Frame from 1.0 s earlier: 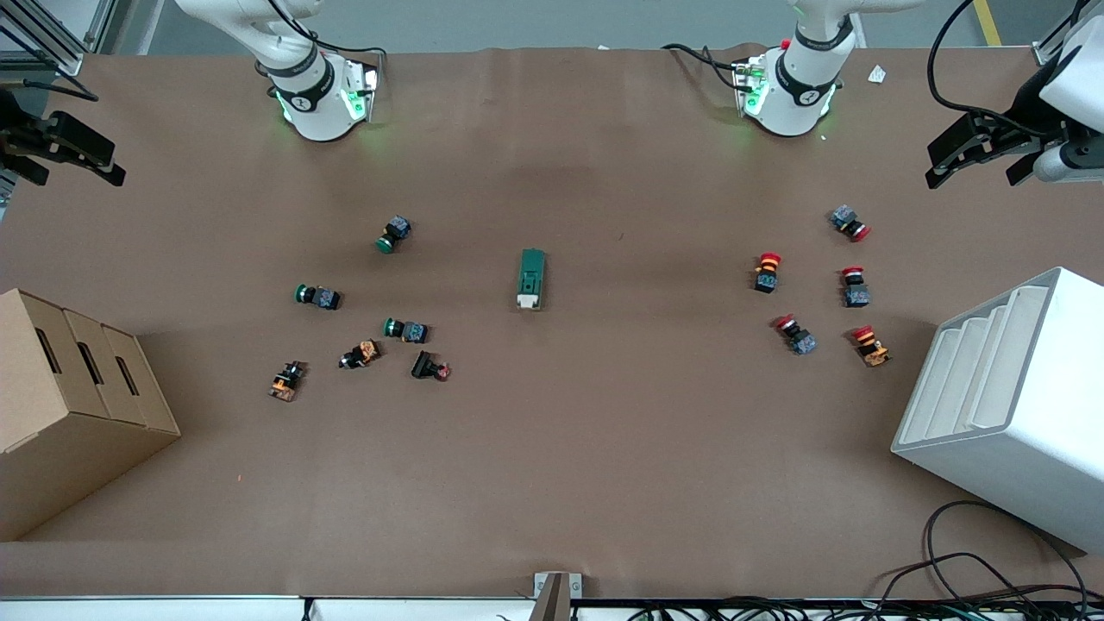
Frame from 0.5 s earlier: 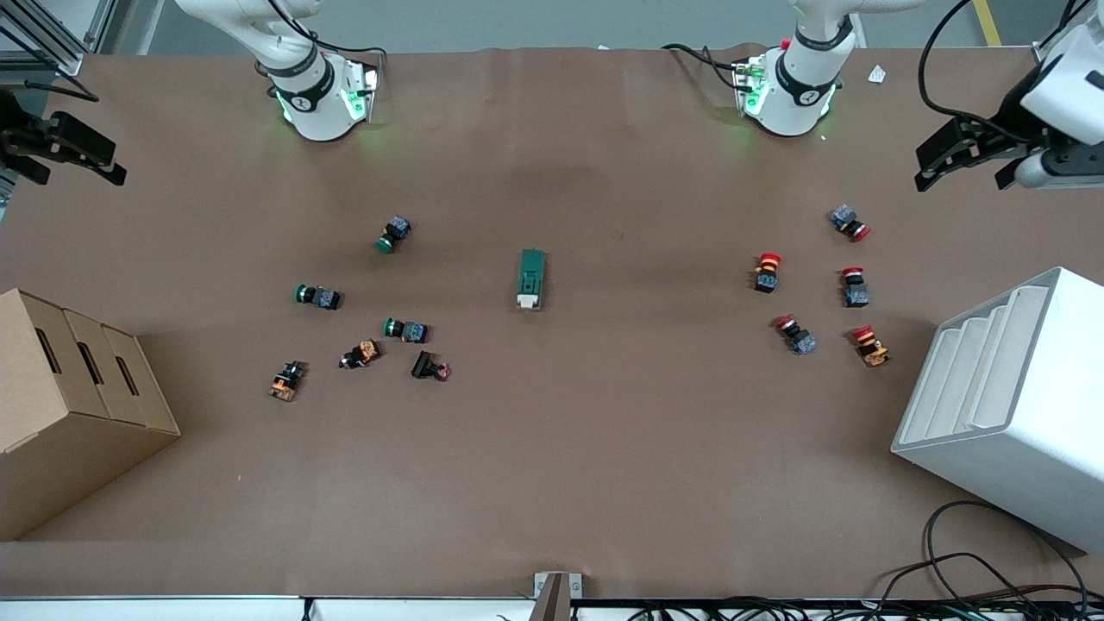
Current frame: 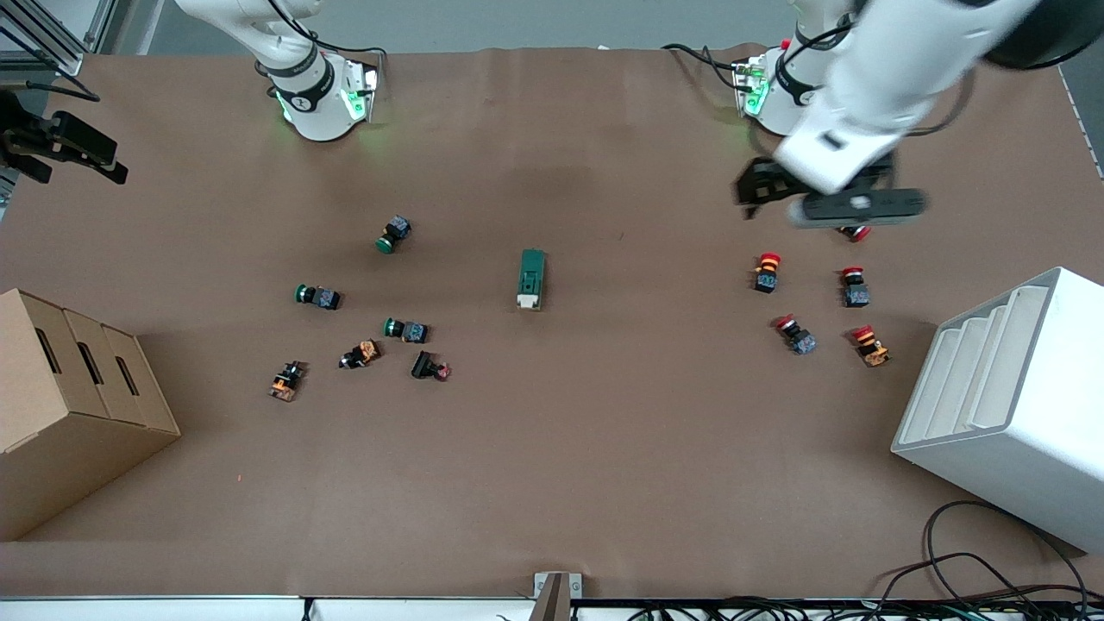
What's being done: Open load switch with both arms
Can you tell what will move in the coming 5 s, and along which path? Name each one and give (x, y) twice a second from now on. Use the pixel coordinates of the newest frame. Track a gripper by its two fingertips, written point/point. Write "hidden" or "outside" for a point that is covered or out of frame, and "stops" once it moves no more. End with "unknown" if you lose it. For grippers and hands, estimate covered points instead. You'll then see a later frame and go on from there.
robot's left gripper: (753, 213)/(820, 210) (616, 233)/(673, 223) (540, 246)/(589, 233) (508, 246)/(552, 237) (509, 252)/(551, 247) (514, 272)/(556, 271) stops
robot's right gripper: (53, 177)/(124, 177) (60, 184)/(130, 184) (88, 225)/(154, 225) (164, 264)/(224, 268) (333, 255)/(380, 282) (439, 271)/(467, 312) (494, 290)/(511, 332) (513, 278)/(530, 320) (510, 254)/(529, 295) (503, 240)/(522, 281) (512, 225)/(532, 265)

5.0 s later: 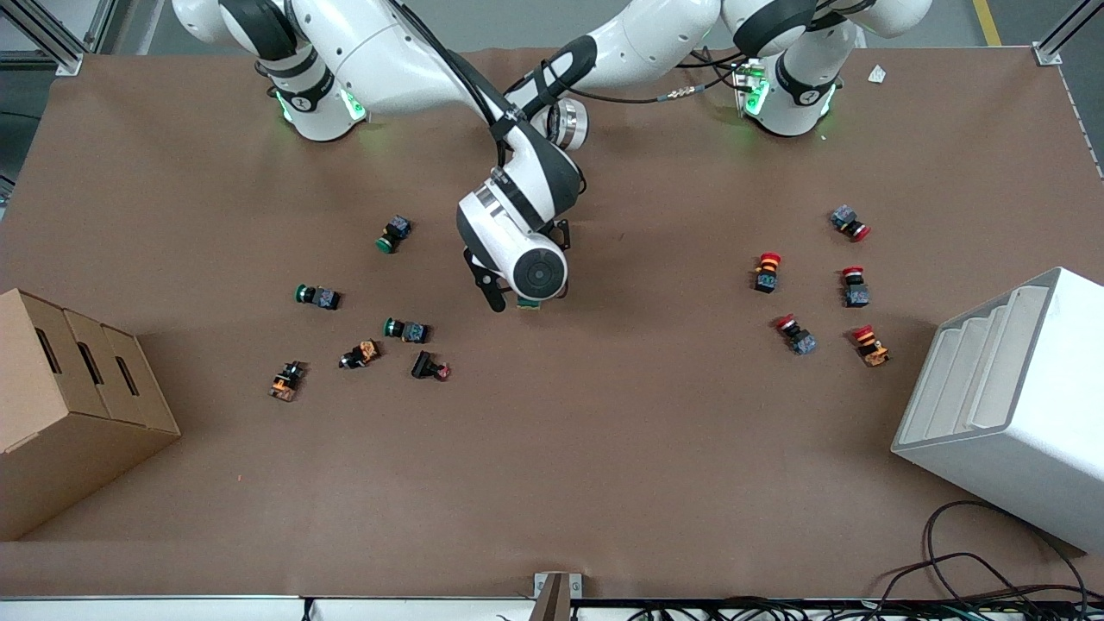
robot's left gripper: (512, 271)/(554, 271) (512, 271)/(554, 271) (512, 271)/(554, 271) (514, 271)/(556, 270) (498, 251)/(544, 243) (534, 259)/(587, 242) (691, 293)/(757, 272) (872, 278)/(946, 267) (922, 210)/(997, 209) (917, 188)/(992, 187) (919, 193)/(993, 193)
robot's right gripper: (512, 226)/(532, 265) (511, 220)/(531, 258) (501, 232)/(525, 270) (419, 275)/(460, 304) (289, 301)/(343, 316) (162, 310)/(223, 312) (112, 306)/(176, 306) (97, 305)/(161, 304) (94, 289)/(158, 288) (74, 265)/(141, 265) (67, 217)/(135, 216)

